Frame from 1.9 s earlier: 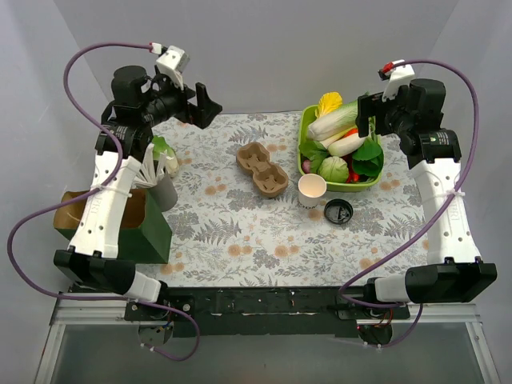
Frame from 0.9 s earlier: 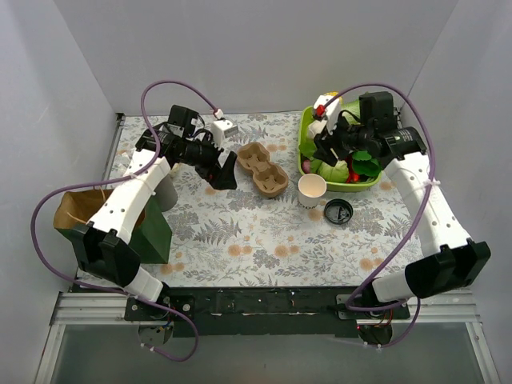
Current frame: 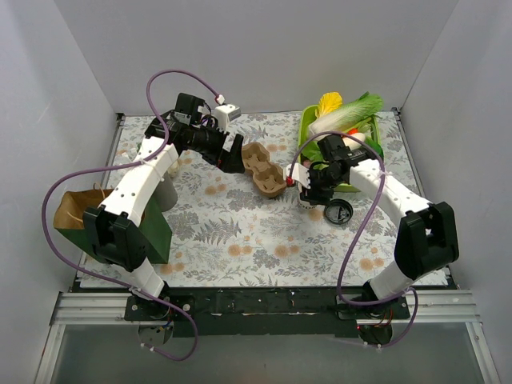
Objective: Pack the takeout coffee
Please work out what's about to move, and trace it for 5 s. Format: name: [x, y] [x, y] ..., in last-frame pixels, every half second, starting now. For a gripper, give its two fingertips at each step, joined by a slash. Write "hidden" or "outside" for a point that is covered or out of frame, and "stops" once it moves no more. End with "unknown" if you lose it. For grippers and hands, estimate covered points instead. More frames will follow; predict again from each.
white paper cup: [310, 193] [294, 209] [287, 219] stops
black cup lid: [338, 211] [338, 211] [338, 211] [338, 211] [338, 211] [338, 211] [338, 211] [337, 196] [307, 193] [294, 198] [294, 205]
robot's left gripper: [226, 158]/[245, 170] [227, 158]/[245, 170] [229, 170]/[248, 181] [231, 170]/[249, 182] [232, 170]/[249, 183] [233, 171]/[250, 183] [233, 169]/[250, 181] [236, 169]/[252, 184] [246, 180]/[257, 202] [258, 188]/[269, 207] [269, 188]/[280, 207]
robot's right gripper: [311, 204]/[309, 189] [302, 206]/[302, 206] [293, 231]/[292, 227] [324, 219]/[324, 209] [343, 231]/[343, 223] [345, 227]/[344, 220] [345, 222]/[344, 220] [339, 192]/[339, 192] [305, 196]/[305, 196] [298, 194]/[298, 194] [298, 204]/[298, 204]

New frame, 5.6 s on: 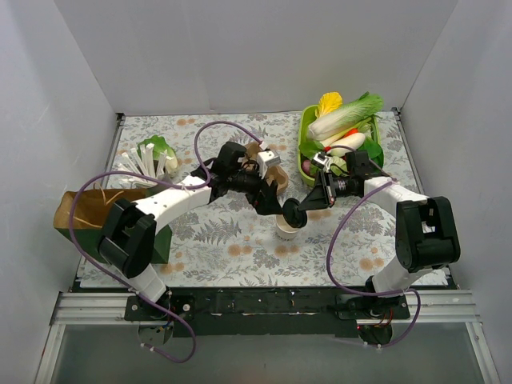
robot's right gripper: [297, 207]/[297, 207] [297, 206]/[297, 206] [298, 205]/[298, 205] [299, 204]/[299, 204] [300, 203]/[300, 204] [301, 202]/[301, 203] [303, 199]/[304, 197] [304, 202]/[305, 201] [302, 205]/[303, 204] [299, 207]/[300, 206] [299, 206]/[302, 203]

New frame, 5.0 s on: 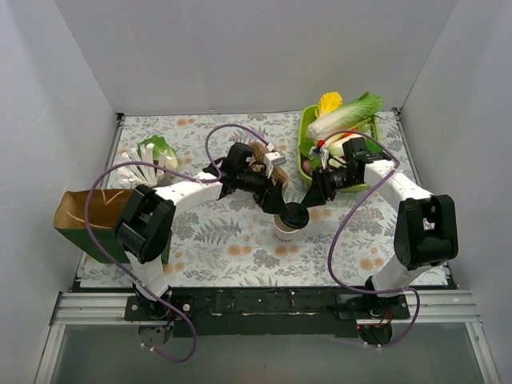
black cup lid: [294, 215] [293, 216] [290, 219] [288, 220] [286, 221] [285, 222] stops
robot's left gripper: [280, 199]/[289, 213] [279, 200]/[288, 214] [278, 200]/[287, 214] [276, 201]/[286, 215] [276, 201]/[286, 215] [274, 201]/[284, 216] [273, 201]/[283, 216] [269, 204]/[279, 220] [267, 204]/[277, 220] stops
robot's right gripper: [299, 206]/[302, 203] [299, 205]/[302, 202] [297, 210]/[299, 207] [296, 211]/[298, 209] [294, 213]/[296, 209] [290, 214]/[292, 209] [290, 212]/[293, 206] [290, 209]/[293, 203] [288, 212]/[292, 205] [288, 217]/[292, 210] [288, 220]/[291, 213]

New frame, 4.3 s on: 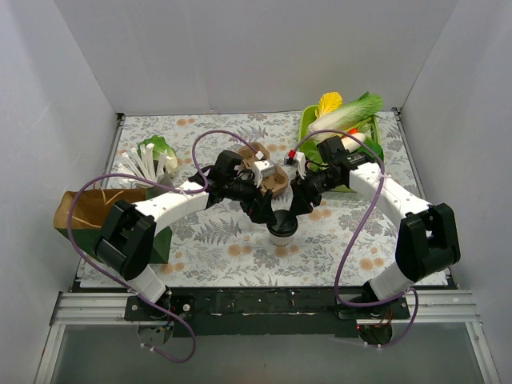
white paper cup: [282, 228] [283, 229] [283, 230] [283, 233] [283, 234] [283, 239] [283, 243] [282, 243] [282, 243] [282, 242] [282, 239]
black cup lid: [282, 223] [283, 225] [284, 226] [284, 229] [284, 230] [283, 235] [283, 240] [282, 241] [282, 240] [282, 239] [282, 235]
robot's left gripper: [266, 205]/[277, 221] [266, 208]/[275, 224] [267, 207]/[277, 223] [267, 210]/[276, 226] [268, 211]/[277, 226] [268, 214]/[277, 228] [269, 217]/[276, 231] [270, 218]/[275, 235] [272, 216]/[275, 234] [272, 215]/[276, 232] [272, 204]/[282, 216]
robot's right gripper: [288, 215]/[292, 207] [287, 220]/[291, 213] [288, 220]/[292, 213] [289, 222]/[292, 215] [294, 226]/[297, 221] [294, 233]/[294, 230] [294, 236]/[294, 233] [292, 238]/[292, 233] [291, 236]/[292, 229] [290, 230]/[291, 217] [290, 229]/[292, 217]

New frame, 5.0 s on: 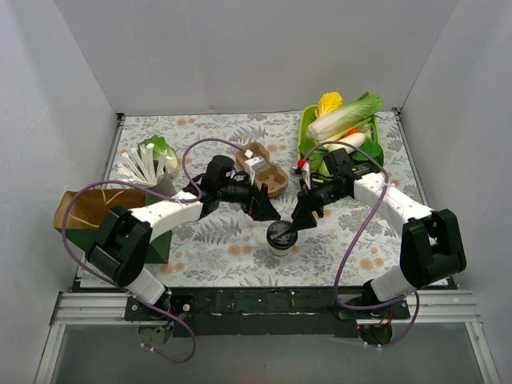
white paper cup: [282, 238] [282, 238] [282, 238] [282, 238] [282, 238] [284, 238] [285, 238] [285, 234] [286, 231] [285, 231] [279, 228]
black cup lid: [282, 234] [282, 234] [282, 235] [282, 235] [282, 235] [284, 236] [285, 235] [286, 231] [286, 227] [286, 228] [280, 224]
robot's left gripper: [270, 206]/[281, 217] [267, 221]/[276, 230] [268, 227]/[276, 238] [269, 232]/[275, 242] [270, 235]/[277, 243] [271, 234]/[276, 243] [273, 231]/[277, 243] [273, 216]/[279, 229] [265, 192]/[274, 205] [250, 181]/[263, 194] [248, 182]/[261, 195]
robot's right gripper: [289, 229]/[292, 217] [286, 227]/[290, 217] [285, 227]/[289, 219] [285, 231]/[289, 223] [285, 230]/[289, 222] [285, 231]/[289, 223] [287, 231]/[289, 222] [292, 224]/[295, 210] [294, 229]/[290, 204] [291, 233]/[282, 208] [288, 232]/[279, 206]

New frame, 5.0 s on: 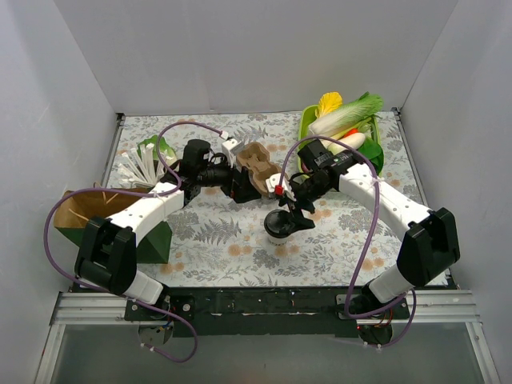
white paper cup: [278, 228] [279, 229] [279, 229] [279, 229] [279, 228] [288, 226] [341, 216] [374, 213] [389, 213] stops
black cup lid: [279, 224] [280, 225] [280, 225] [280, 225] [280, 224] [289, 222] [344, 210] [378, 207] [392, 207] stops
robot's left gripper: [248, 181]/[261, 195] [244, 165]/[260, 179] [243, 168]/[260, 184] [238, 170]/[257, 184] [238, 169]/[257, 184] [239, 169]/[258, 184] [244, 171]/[262, 184] [247, 167]/[265, 180] [247, 168]/[264, 181] [239, 123]/[261, 137] [213, 109]/[242, 125]
robot's right gripper: [288, 232]/[279, 206] [283, 228]/[276, 202] [282, 232]/[274, 206] [282, 233]/[274, 209] [283, 233]/[275, 209] [288, 231]/[280, 209] [339, 213]/[344, 192] [386, 214]/[400, 200] [389, 194]/[407, 177] [310, 175]/[315, 163] [271, 171]/[277, 163]

